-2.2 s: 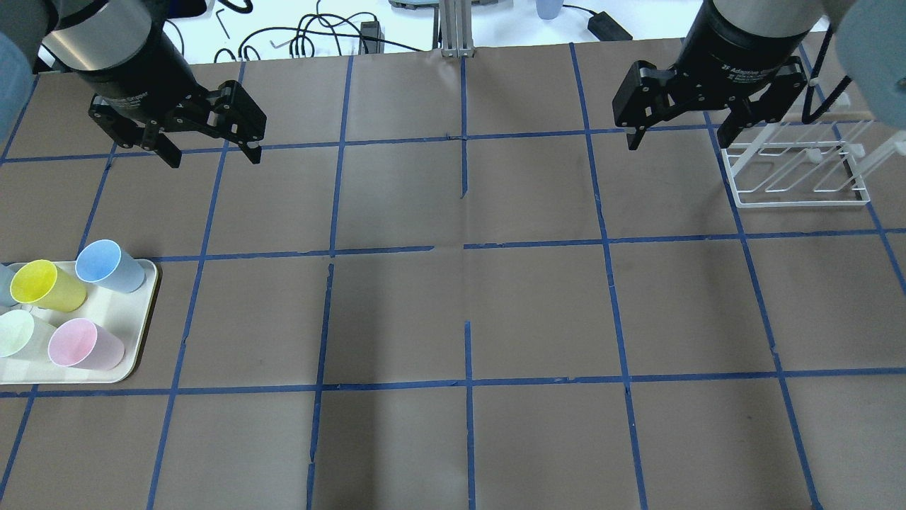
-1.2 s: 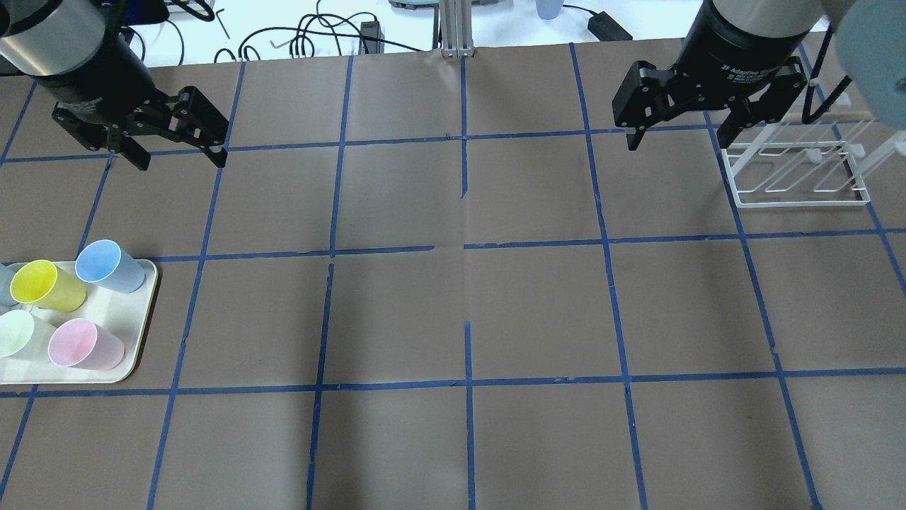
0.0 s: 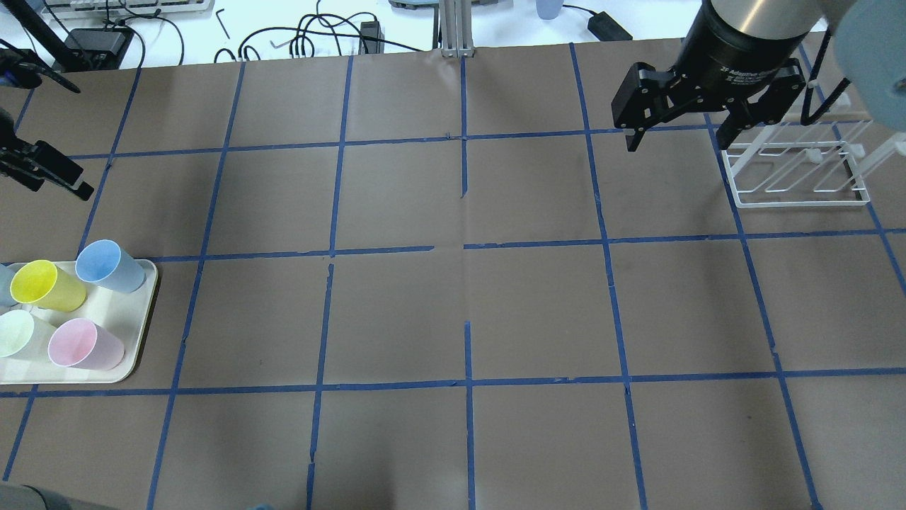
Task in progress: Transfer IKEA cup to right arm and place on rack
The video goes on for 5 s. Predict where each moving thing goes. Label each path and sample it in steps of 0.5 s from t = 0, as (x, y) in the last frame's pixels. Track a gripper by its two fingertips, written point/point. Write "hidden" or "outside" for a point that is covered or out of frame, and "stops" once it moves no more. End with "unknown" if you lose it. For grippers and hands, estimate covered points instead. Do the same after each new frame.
light blue plastic cup: (109, 266) (109, 266) (109, 266) (109, 266) (109, 266) (109, 262) (108, 249) (108, 236) (184, 196) (286, 148) (403, 104)
robot's left gripper: (41, 185)/(88, 194) (33, 202)/(71, 217) (47, 216)/(80, 234) (65, 231)/(96, 249) (75, 241)/(105, 261) (84, 247)/(103, 259) (94, 252)/(95, 253) (92, 232)/(93, 232) (154, 201)/(155, 201) (278, 149)/(278, 149) (415, 115)/(415, 114)
robot's right gripper: (633, 144)/(716, 143) (633, 143)/(716, 143) (633, 144)/(716, 144) (634, 144)/(716, 144) (634, 145)/(716, 144) (634, 144)/(716, 144) (634, 144)/(716, 143) (635, 144)/(718, 144) (642, 149)/(725, 148) (702, 146)/(786, 141) (752, 135)/(830, 145)

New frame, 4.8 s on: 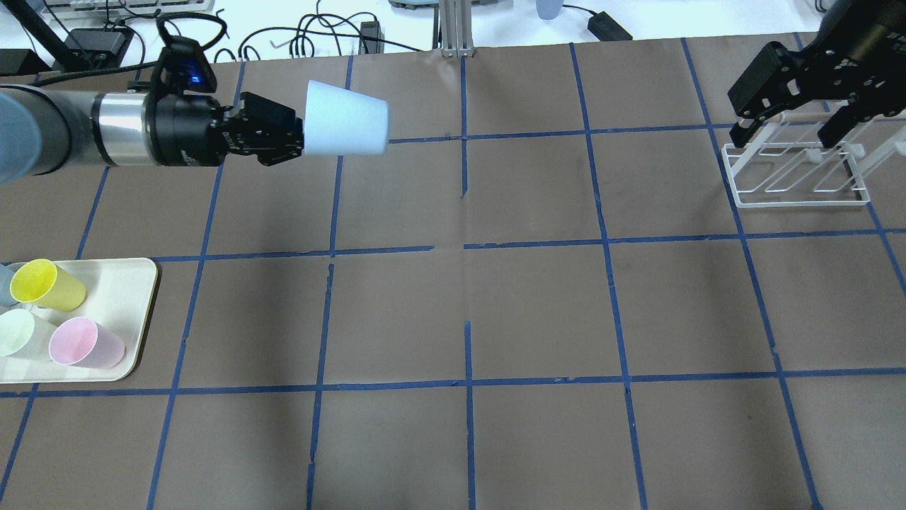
light blue plastic cup: (344, 120) (481, 84) (589, 60) (616, 74) (643, 87) (651, 86) stops
robot's left gripper: (346, 133)/(346, 132) (506, 88)/(506, 86) (587, 78)/(587, 77) (618, 97)/(617, 95) (633, 105)/(633, 104) (641, 104)/(641, 103) (642, 103)/(641, 102) (641, 104)/(641, 103) (641, 106)/(641, 104) (642, 106)/(641, 105) (642, 114)/(640, 94)
robot's right gripper: (737, 141)/(819, 143) (768, 128)/(835, 153) (838, 114)/(873, 171) (844, 86)/(852, 167) (812, 59)/(813, 150) (728, 45)/(734, 135) (680, 38)/(691, 128) (680, 25)/(690, 117) (678, 29)/(688, 116) (673, 42)/(681, 108) (672, 44)/(680, 106)

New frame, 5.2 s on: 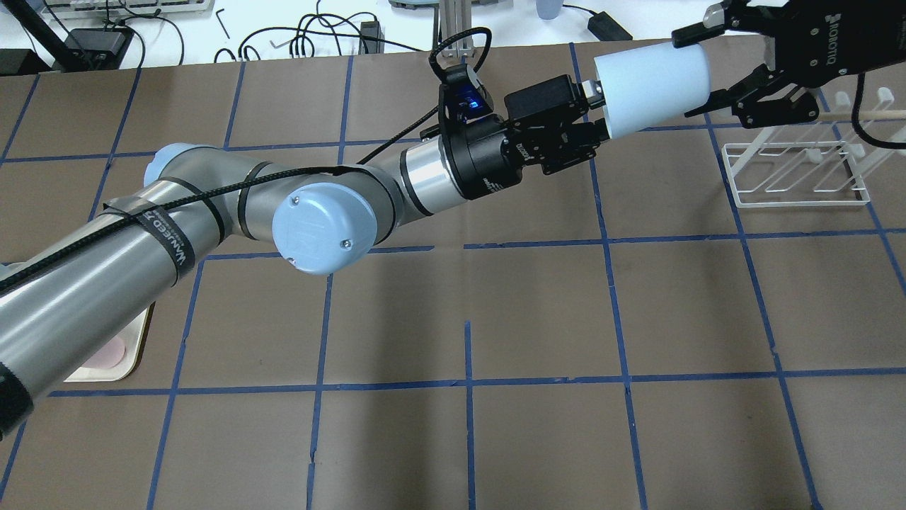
light blue plastic cup: (651, 88) (689, 89) (762, 98) (834, 107) (875, 115) (867, 127) (845, 140) (825, 142) (808, 146) (804, 162) (802, 171)
robot's left gripper: (638, 115)/(634, 85) (602, 115)/(596, 79) (545, 129)/(542, 95) (455, 160)/(459, 130) (361, 179)/(382, 156) (254, 177)/(301, 168) (215, 150)/(281, 154) (198, 134)/(269, 139) (191, 137)/(261, 138) stops
robot's right gripper: (673, 43)/(681, 105) (709, 45)/(718, 103) (779, 58)/(799, 103) (860, 69)/(902, 87) (891, 83)/outside (871, 104)/outside (833, 125)/(874, 123) (806, 122)/(847, 118) (798, 130)/(837, 125) (796, 133)/(847, 126) (807, 123)/(867, 115)

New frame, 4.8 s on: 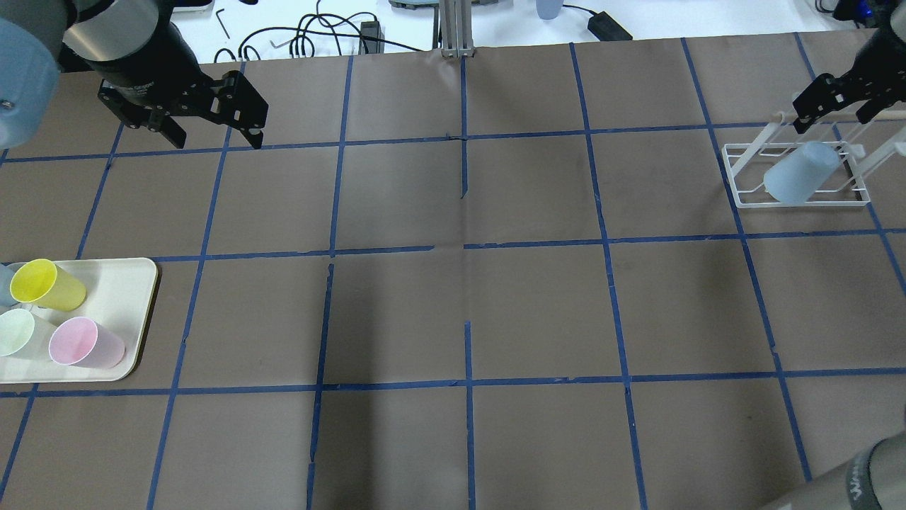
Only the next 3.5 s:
robot's right gripper: (798, 128)/(856, 120) (830, 110)/(894, 103) (878, 95)/outside (896, 102)/outside (828, 93)/outside (692, 96)/(778, 94) (632, 113)/(717, 112) (615, 113)/(699, 110)

